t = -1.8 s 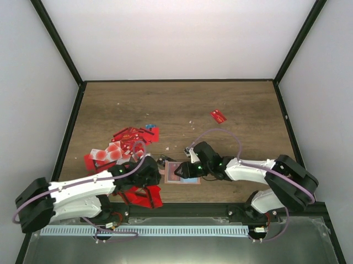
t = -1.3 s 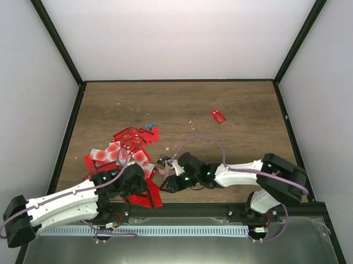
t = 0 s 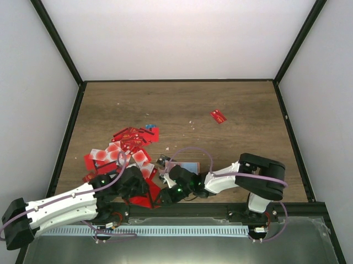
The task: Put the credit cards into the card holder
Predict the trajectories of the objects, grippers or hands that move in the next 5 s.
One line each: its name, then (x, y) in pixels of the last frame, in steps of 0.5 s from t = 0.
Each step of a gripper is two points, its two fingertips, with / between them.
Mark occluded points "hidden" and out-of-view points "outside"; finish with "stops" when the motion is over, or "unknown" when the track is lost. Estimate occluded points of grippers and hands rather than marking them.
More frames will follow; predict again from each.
second red card with black stripe: (154, 197) (154, 196) (154, 195) (154, 190) (153, 187) (153, 187) (153, 187) stops
robot's left gripper: (141, 189)/(149, 187) (144, 192)/(152, 190) (149, 193)/(156, 191) (150, 192)/(157, 190) (142, 190)/(150, 189) (139, 187)/(146, 185) (142, 185)/(147, 185) (144, 184)/(149, 182) (147, 184)/(152, 183) (143, 182)/(149, 180) (144, 185)/(151, 183)
robot's right gripper: (154, 204)/(160, 202) (155, 204)/(161, 202) (155, 204)/(161, 202) (156, 202)/(162, 200) (159, 201)/(165, 199) (152, 188)/(160, 185) (150, 180)/(157, 177) (149, 181)/(155, 178) (151, 180)/(157, 179) stops

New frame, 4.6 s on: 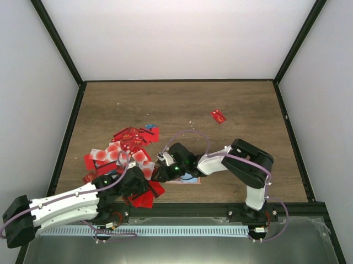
robot's left gripper: (142, 184)/(148, 183) (145, 184)/(152, 182) (146, 183)/(153, 182) (144, 183)/(151, 181) (147, 182)/(154, 180) (147, 182)/(155, 180) (154, 172)/(161, 170) (124, 157)/(135, 152) (111, 160)/(119, 152) (109, 167)/(115, 160) (117, 167)/(122, 161)
robot's right gripper: (152, 179)/(158, 178) (153, 180)/(158, 179) (153, 180)/(158, 179) (153, 180)/(158, 179) (154, 180)/(159, 179) (154, 179)/(159, 178) (155, 176)/(160, 175) (144, 165)/(149, 164) (130, 168)/(136, 169) (123, 167)/(129, 169) (123, 167)/(127, 169)

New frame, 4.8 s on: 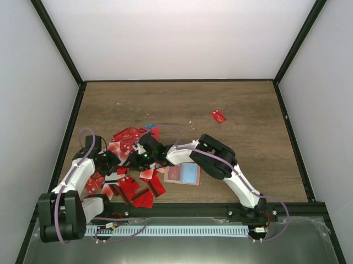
red card with black stripe: (120, 170) (121, 169) (130, 161) (141, 152) (148, 144) (148, 137) (144, 135) (141, 136) (139, 135) (123, 139) (133, 143)
white card with red circle: (124, 158) (124, 158) (126, 160) (128, 162) stops
robot's left gripper: (115, 167)/(120, 162) (118, 167)/(123, 162) (118, 165)/(123, 160) (121, 160)/(127, 153) (131, 150)/(136, 146) (142, 149)/(145, 147) (143, 147)/(144, 147) (141, 148)/(141, 148) (141, 150)/(141, 150) (129, 146)/(129, 146) (131, 153)/(131, 153)
robot's right gripper: (123, 167)/(128, 169) (126, 168)/(127, 169) (139, 168)/(139, 168) (147, 163)/(147, 163) (152, 156)/(152, 156) (150, 148)/(150, 148) (148, 147)/(148, 147) (145, 147)/(145, 147) (142, 145)/(142, 145) (142, 145)/(145, 148) (150, 147)/(157, 149)

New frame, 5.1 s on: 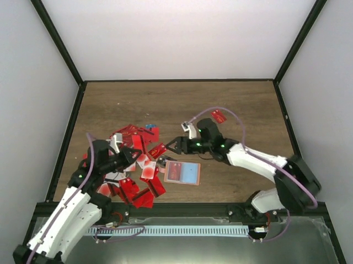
red card with black stripe: (138, 144) (163, 161) (174, 172) (177, 173) (179, 172) (180, 171) (181, 171) (181, 171) (180, 173) stops
robot's left gripper: (141, 152)/(141, 152) (168, 171)/(168, 171) (173, 179)/(173, 179) (175, 180)/(175, 180) (177, 179)/(177, 179) (178, 178)/(178, 178) (179, 177)/(179, 177) (181, 177)/(181, 177) (180, 181)/(185, 180) (170, 180)/(183, 180) (171, 174)/(181, 175)
robot's right gripper: (166, 147)/(175, 147) (191, 164)/(203, 165) (197, 169)/(207, 172) (195, 171)/(204, 174) (193, 171)/(201, 174) stops

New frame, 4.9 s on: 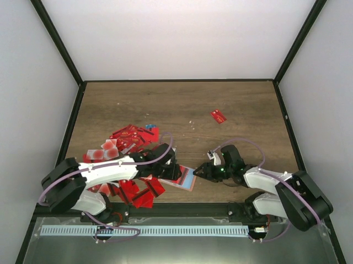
pink card holder with blue sleeves: (178, 177) (178, 177) (178, 177) (178, 177) (179, 177) (182, 177) (185, 177) (186, 177) stops
red card with black stripe: (180, 175) (180, 175) (180, 176) (183, 176) (185, 176) (188, 175) (190, 175) (192, 174) stops
robot's left gripper: (171, 173)/(181, 175) (173, 173)/(183, 175) (176, 173)/(185, 175) (178, 177)/(187, 179) (183, 176)/(192, 178) (185, 174)/(193, 175) (185, 176)/(185, 176) (186, 176)/(186, 176) stops

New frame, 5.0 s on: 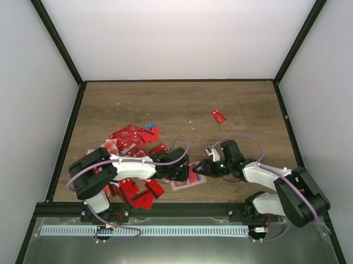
white card with red circle: (129, 163) hidden hidden hidden hidden (129, 163) (129, 163) (128, 163) (127, 163) (134, 159) (152, 150)
robot's left gripper: (188, 176)/(188, 176) (192, 174)/(192, 174) (189, 169)/(190, 169) (157, 164)/(165, 164) (124, 162)/(140, 157) (123, 156)/(143, 152) (120, 161)/(139, 158) (122, 166)/(138, 163) (123, 166)/(134, 164) (127, 164)/(138, 162) (145, 151)/(155, 149)
robot's right gripper: (193, 170)/(199, 171) (192, 169)/(198, 171) (188, 170)/(194, 171) (172, 170)/(178, 170) (158, 169)/(164, 168) (163, 173)/(170, 172) (164, 174)/(170, 172) (168, 171)/(173, 170) (169, 170)/(174, 169) (170, 169)/(175, 169) (174, 154)/(180, 155)

